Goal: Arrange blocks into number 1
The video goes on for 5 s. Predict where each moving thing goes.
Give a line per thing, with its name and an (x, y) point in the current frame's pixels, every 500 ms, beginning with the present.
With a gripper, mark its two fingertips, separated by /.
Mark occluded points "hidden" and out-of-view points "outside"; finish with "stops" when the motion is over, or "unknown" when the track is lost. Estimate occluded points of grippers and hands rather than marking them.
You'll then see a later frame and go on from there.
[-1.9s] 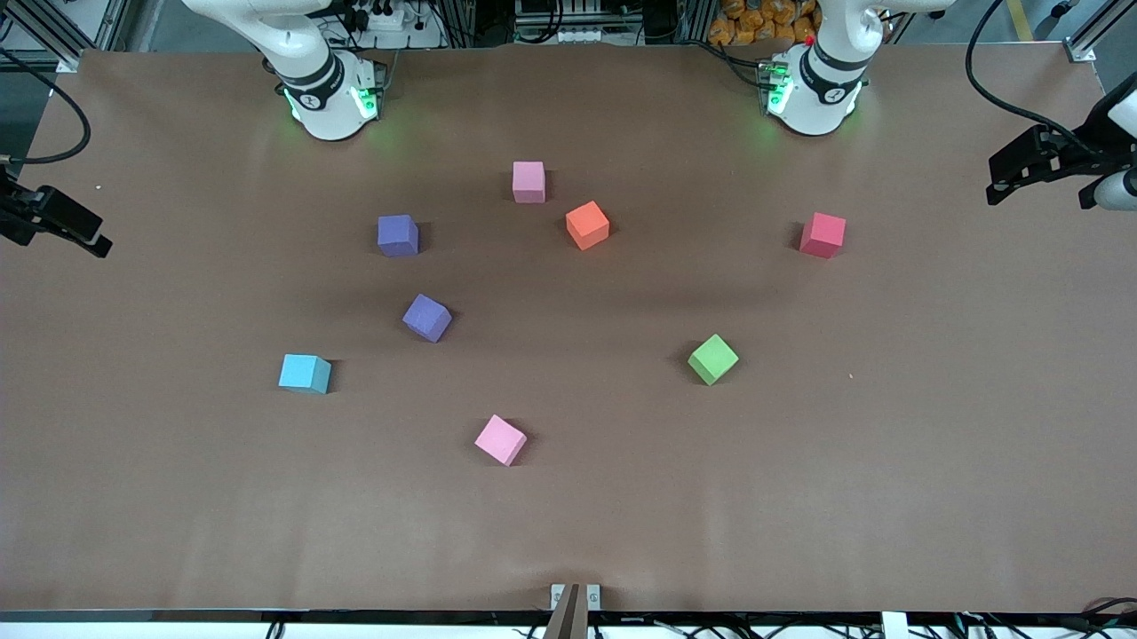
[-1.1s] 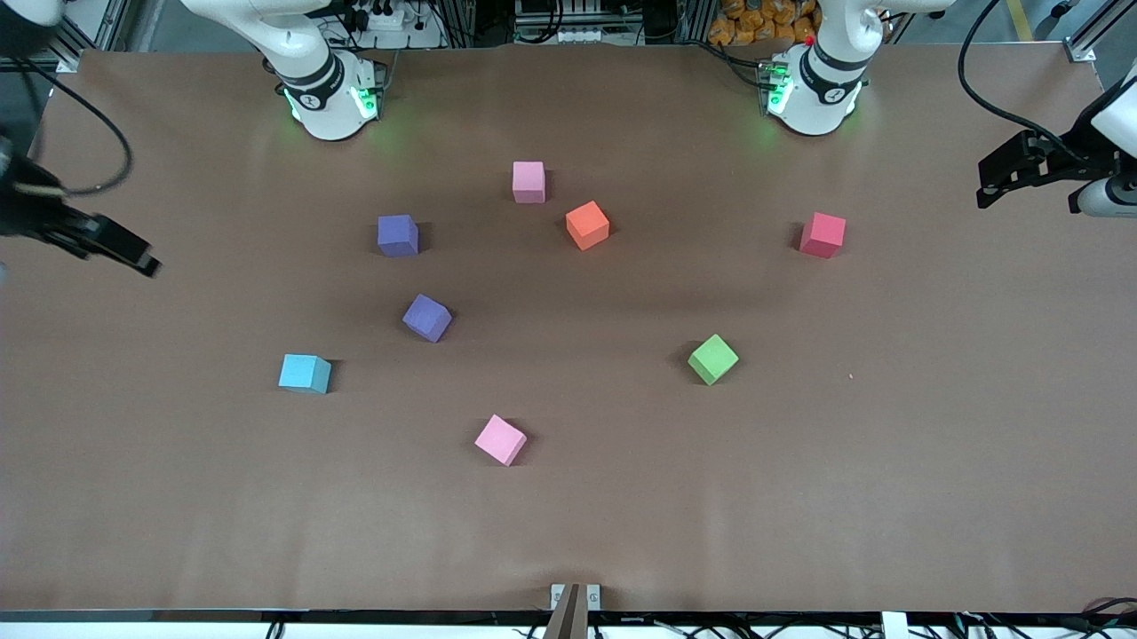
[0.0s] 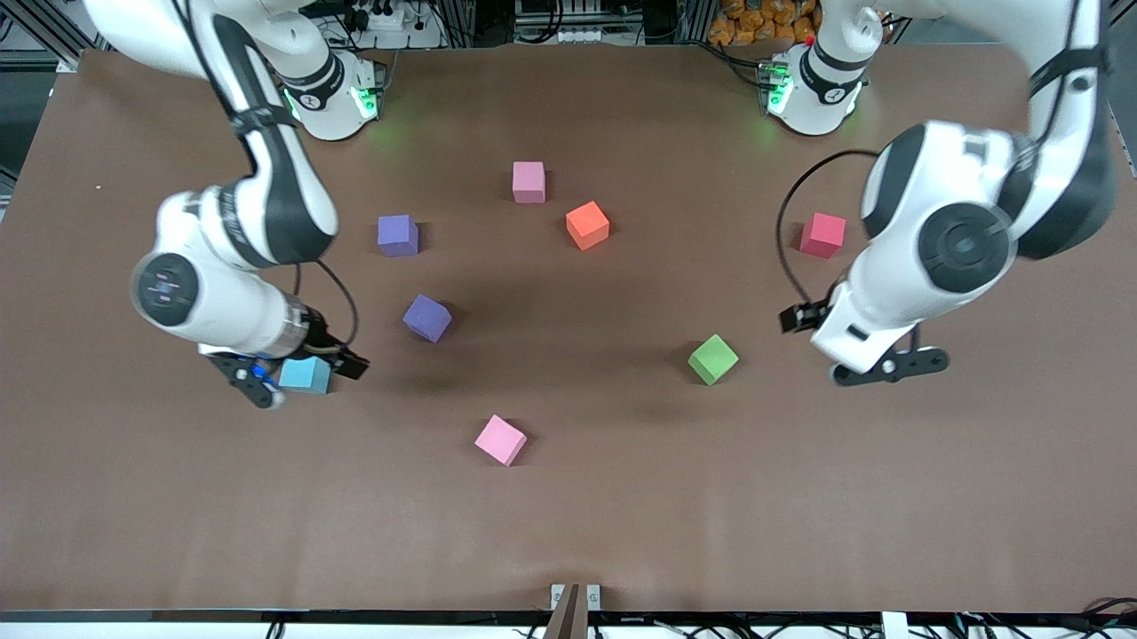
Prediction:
purple cube: (426, 318) (426, 318) (426, 318) (426, 318) (427, 319) (440, 318) (478, 288) (517, 248) (527, 225) (526, 218) (526, 215)
robot's left gripper: (795, 329)/(857, 317) (740, 367)/(787, 341) (717, 378)/(756, 347) (701, 376)/(736, 345) (698, 378)/(733, 347) (698, 373)/(721, 354) (681, 370)/(704, 352) stops
robot's right gripper: (326, 332)/(364, 365) (371, 333)/(411, 361) (384, 322)/(423, 346) (395, 315)/(434, 337) (406, 313)/(439, 329) (418, 316)/(446, 327) (474, 281)/(504, 284) (500, 247)/(530, 247) (511, 225)/(540, 226) (508, 219)/(537, 219) (505, 213)/(546, 215)

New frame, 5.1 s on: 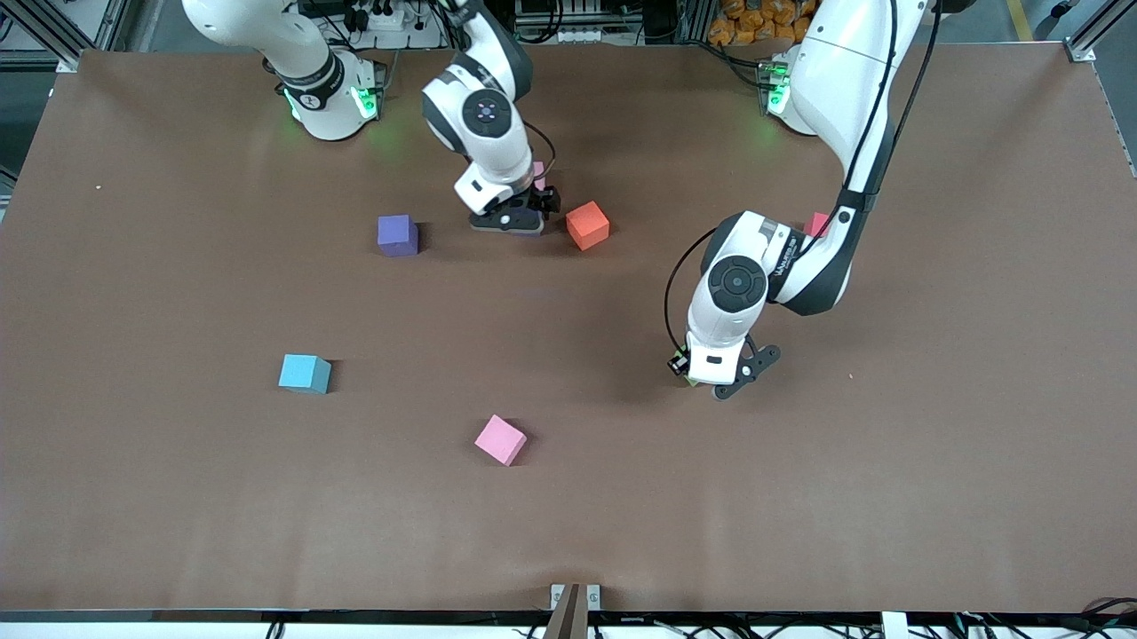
purple cube: (398, 234) (398, 234) (398, 234) (398, 234) (398, 234) (398, 234) (398, 234) (397, 236) (396, 246) (400, 272) (418, 294)
green cube: (698, 364) (668, 362) (597, 323) (559, 291) (532, 266) (524, 253) (524, 246) (523, 240) stops
robot's left gripper: (684, 371)/(708, 353) (656, 371)/(682, 355) (579, 322)/(609, 317) (528, 281)/(557, 279) (515, 264)/(543, 264) (507, 250)/(535, 251) (507, 245)/(534, 246) (508, 238)/(536, 238) (506, 234)/(534, 235) (498, 231)/(541, 229) (517, 268)/(564, 258)
robot's right gripper: (501, 214)/(544, 217) (388, 238)/(437, 240) (361, 253)/(407, 245) (362, 249)/(406, 241) (366, 244)/(409, 237) (368, 244)/(411, 238) (370, 243)/(411, 238) (381, 242)/(409, 239) (382, 252)/(410, 249) (377, 276)/(405, 273) (379, 294)/(407, 291)

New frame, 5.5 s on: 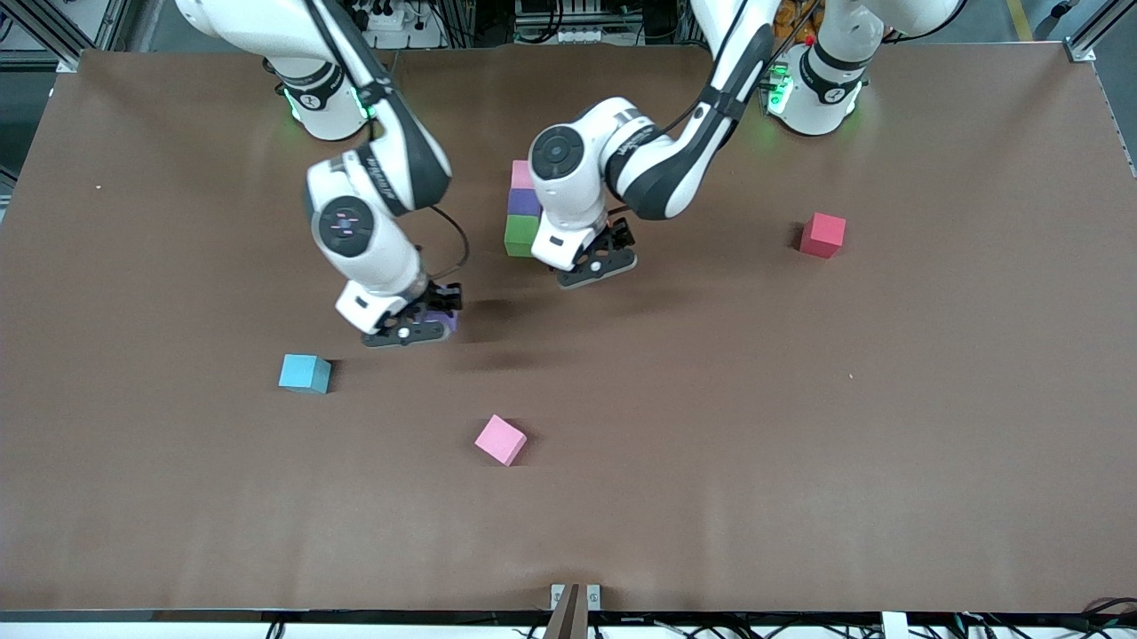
purple cube: (437, 318) (481, 306) (504, 291) (511, 284) (516, 278) (521, 273) stops
orange cube: hidden hidden (588, 224) (588, 224) (588, 224) (588, 223) (589, 219) (589, 211) (582, 195) (557, 149) (538, 120)
robot's left gripper: (570, 269)/(615, 253) (573, 239)/(614, 220) (573, 234)/(612, 214) (571, 232)/(609, 211) (571, 231)/(605, 213) (574, 229)/(601, 216) (574, 225)/(601, 214) (578, 212)/(606, 203) (573, 201)/(601, 193) (539, 145)/(568, 141) (523, 108)/(550, 105)
robot's right gripper: (421, 317)/(451, 313) (466, 302)/(495, 301) (488, 286)/(516, 287) (497, 280)/(525, 280) (505, 273)/(532, 273) (506, 272)/(534, 271) (505, 269)/(533, 268) (498, 268)/(541, 267) (446, 291)/(492, 297) (345, 335)/(393, 345) (233, 345)/(287, 358)

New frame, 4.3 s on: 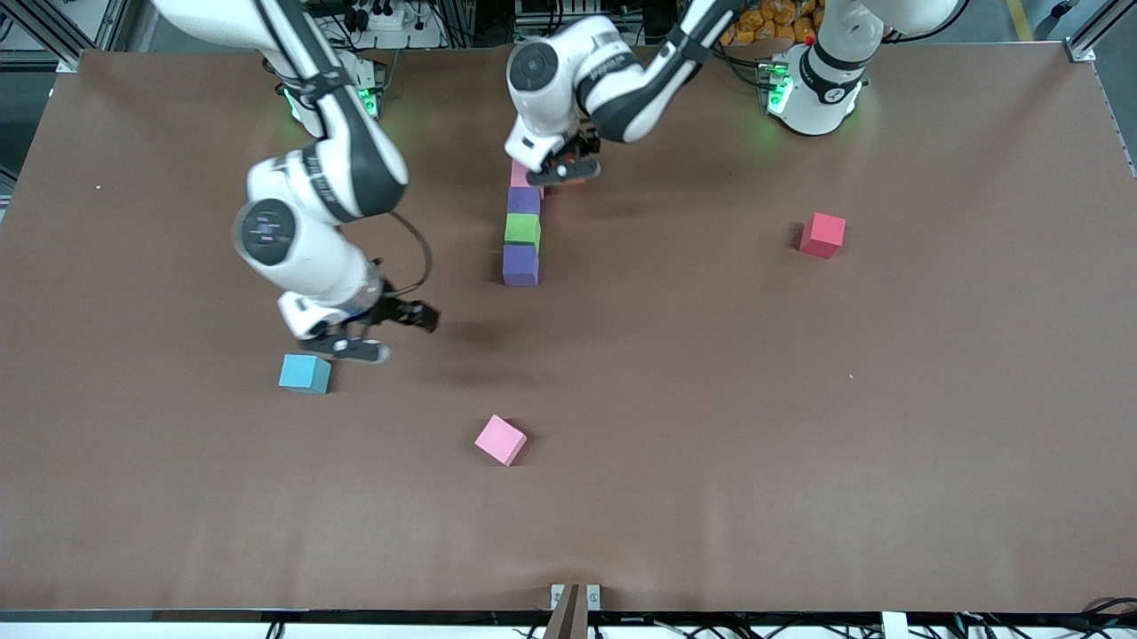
orange cube: (565, 167) (541, 118) (533, 126) (530, 140) (528, 154) stops
robot's left gripper: (551, 164)/(581, 158) (525, 110)/(553, 106) (514, 120)/(542, 118) (515, 141)/(542, 138) (515, 145)/(542, 142) (516, 151)/(543, 148) (514, 159)/(542, 156) (506, 160)/(546, 155) (496, 158)/(539, 153) (544, 244)/(590, 227) (656, 341)/(706, 315)
robot's right gripper: (384, 320)/(432, 327) (268, 347)/(319, 360) (167, 341)/(226, 353) (110, 331)/(173, 344) (73, 305)/(138, 318) (43, 287)/(113, 295) (45, 268)/(115, 275) (50, 267)/(120, 274) (57, 245)/(127, 255) stops

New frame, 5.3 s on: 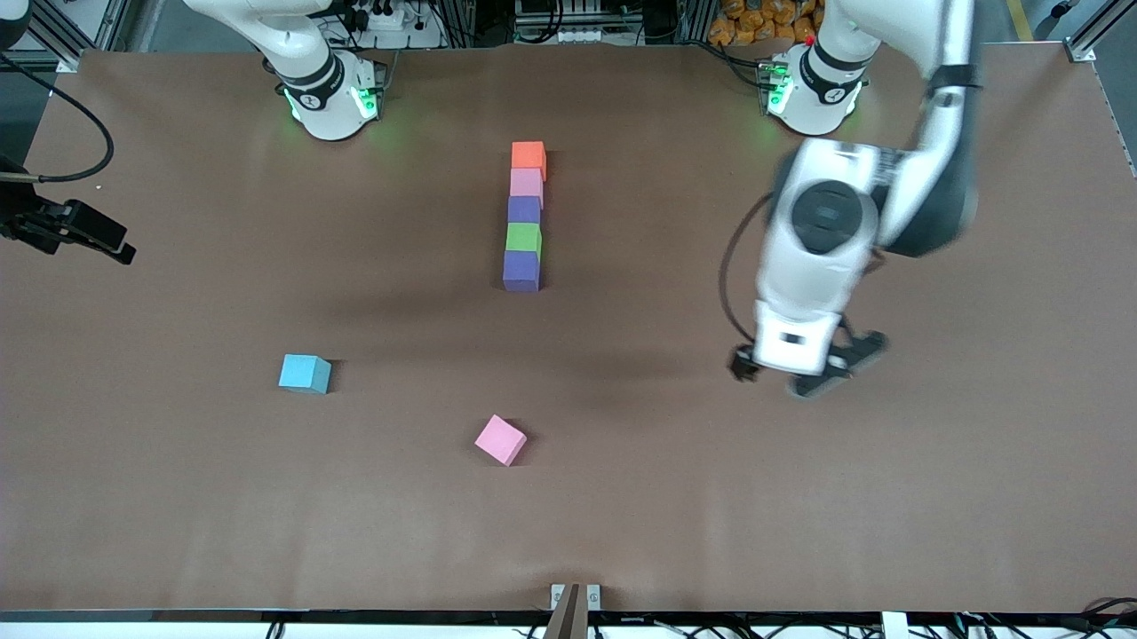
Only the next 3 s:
robot's left gripper: (747, 376)/(797, 346) (830, 390)/(881, 360) (838, 374)/(887, 347) (853, 325)/(907, 303) (895, 293)/(959, 281) (950, 251)/(1031, 244) (938, 230)/(1017, 227)

